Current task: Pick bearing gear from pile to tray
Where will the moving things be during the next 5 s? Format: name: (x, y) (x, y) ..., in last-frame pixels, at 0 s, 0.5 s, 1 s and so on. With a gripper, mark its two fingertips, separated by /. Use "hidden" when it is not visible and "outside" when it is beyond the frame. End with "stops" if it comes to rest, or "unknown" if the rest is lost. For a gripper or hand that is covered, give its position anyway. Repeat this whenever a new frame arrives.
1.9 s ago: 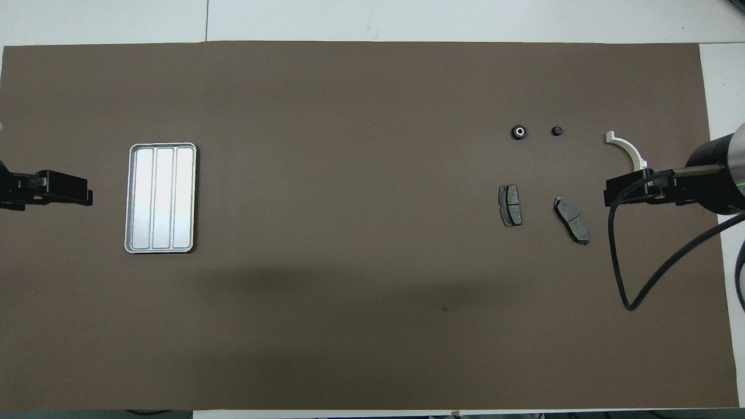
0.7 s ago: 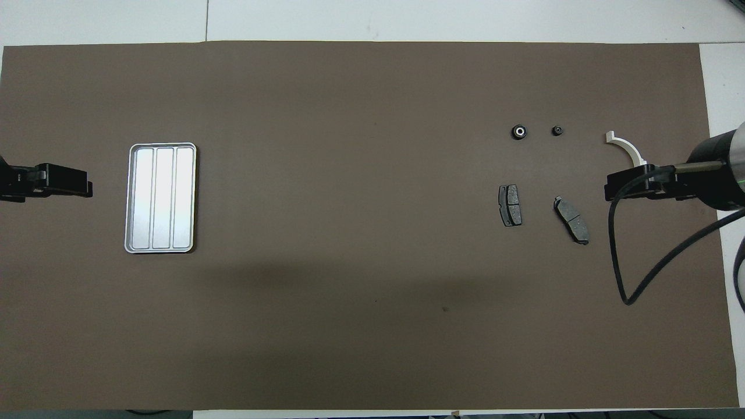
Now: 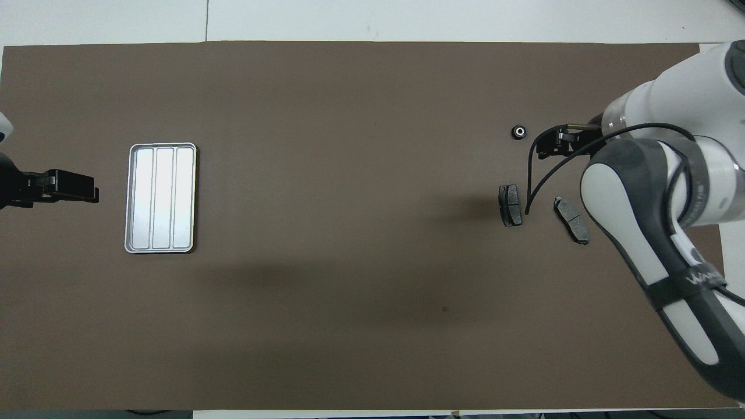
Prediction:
larger black bearing gear: (519, 132) hidden hidden hidden hidden hidden hidden hidden hidden hidden (340, 213)
robot's left gripper: (91, 194)/(28, 200) (92, 196)/(29, 201) (93, 197)/(30, 202) (100, 199)/(38, 204) (103, 199)/(40, 204) (105, 200)/(43, 204) (105, 199)/(43, 204) (105, 199)/(43, 203) (106, 198)/(44, 203) (110, 200)/(49, 205) (139, 197)/(78, 207)
robot's right gripper: (589, 159)/(542, 154) (558, 150)/(517, 141) (543, 146)/(505, 135) (532, 137)/(507, 129) (527, 135)/(513, 130) (516, 153)/(499, 147) (372, 208)/(359, 196) (344, 224)/(334, 212) (345, 215)/(336, 204) (352, 219)/(337, 202) (426, 183)/(392, 156)

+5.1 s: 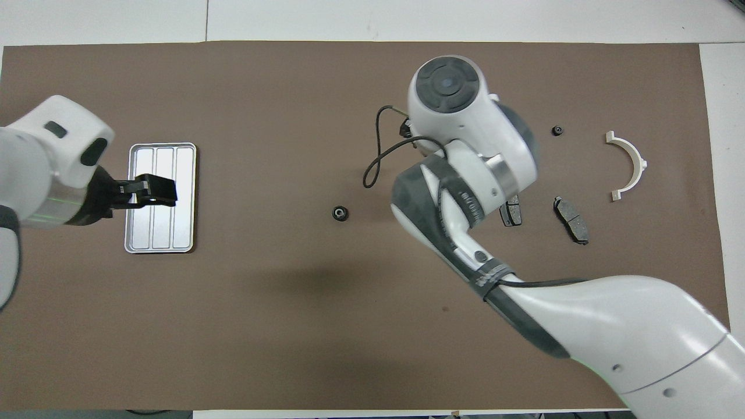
larger black bearing gear: (340, 213) (340, 213) hidden hidden hidden hidden (141, 177) (132, 202) (139, 220) (147, 227) (156, 229)
smaller black bearing gear: (558, 130) hidden hidden hidden hidden hidden hidden hidden hidden hidden (352, 185)
robot's left gripper: (170, 198)/(110, 209) (347, 202)/(303, 213) (362, 200)/(322, 211) (353, 201)/(315, 210) (349, 205)/(323, 211) (331, 198)/(316, 202) (149, 170)/(130, 170) (142, 199)/(126, 198) (146, 214)/(130, 212) (153, 223)/(138, 221) (162, 225)/(147, 223)
robot's right gripper: (459, 167)/(421, 143) (566, 137)/(525, 119) (574, 138)/(537, 123) (571, 136)/(544, 124) (563, 130)/(553, 126) (571, 137)/(560, 133) (541, 145)/(529, 140) (395, 176)/(386, 167) (353, 193)/(346, 185) (356, 186)/(349, 179) (372, 187)/(356, 168)

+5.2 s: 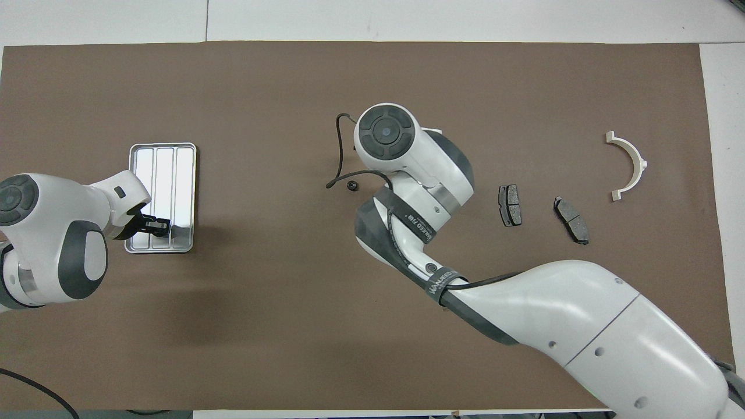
robot's left gripper: (164, 225)/(150, 224) (166, 225)/(148, 223) (217, 202)/(178, 203) (312, 180)/(266, 187) (355, 192)/(313, 199) (357, 183)/(316, 191) (363, 184)/(324, 192) (361, 182)/(325, 188) (362, 181)/(326, 187) (350, 181)/(341, 183) (282, 153)/(271, 155)
robot's right gripper: (400, 174)/(373, 145) (512, 135)/(467, 116) (611, 115)/(560, 109) (614, 115)/(562, 110) (624, 117)/(570, 113) (659, 137)/(602, 133) (699, 169)/(634, 165) (692, 170)/(628, 171) stops

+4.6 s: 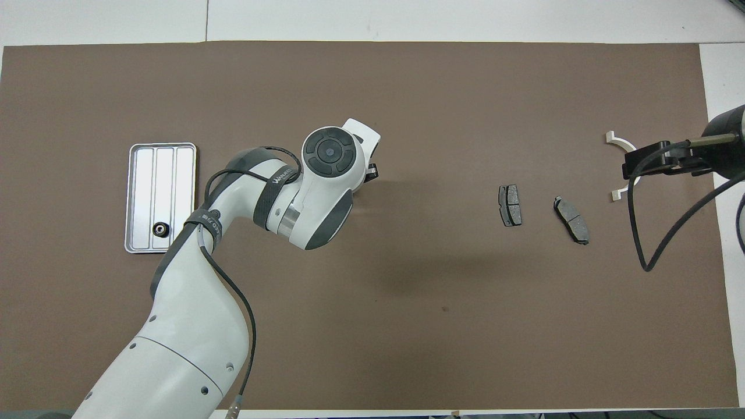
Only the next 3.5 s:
smaller black bearing gear: hidden hidden (136, 178) (158, 186) (165, 187) stops
robot's left gripper: (350, 180)/(340, 183) (233, 146)/(221, 148) (133, 169)/(122, 169) (163, 182)/(153, 182) (168, 184)/(158, 184) (176, 183)/(146, 181) (160, 144)/(109, 148) (87, 170)/(22, 177)

